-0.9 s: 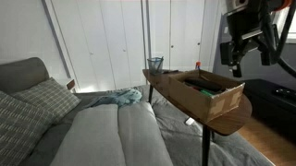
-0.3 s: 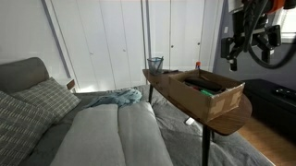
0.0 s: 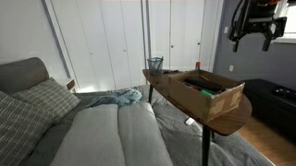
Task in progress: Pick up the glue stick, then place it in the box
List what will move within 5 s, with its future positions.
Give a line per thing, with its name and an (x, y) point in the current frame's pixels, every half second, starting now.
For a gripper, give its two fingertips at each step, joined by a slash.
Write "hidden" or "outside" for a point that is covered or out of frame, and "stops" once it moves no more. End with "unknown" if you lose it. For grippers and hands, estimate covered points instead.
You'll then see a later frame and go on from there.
glue stick with orange ends: (197, 71) (197, 71) (197, 71) (197, 71) (197, 71) (197, 71) (197, 71) (197, 71) (197, 71) (195, 69) (192, 66)
gripper: (264, 51)/(236, 52) (238, 40)/(217, 38) (232, 45)/(213, 43) (217, 52)/(202, 49) (208, 56)/(195, 50) (212, 60)/(198, 56) (209, 64)/(196, 60) (204, 65)/(191, 62) (204, 67)/(192, 65) (200, 68)/(195, 67) (196, 63)/(192, 62)

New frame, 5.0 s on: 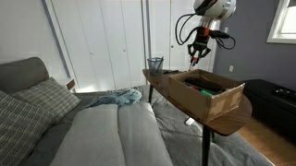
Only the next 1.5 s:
glue stick with orange ends: (192, 66) (190, 54) (191, 62) (186, 82)
gripper: (196, 63)/(192, 62) (193, 50)/(188, 48) (197, 56)/(192, 53) (208, 61)/(196, 55)

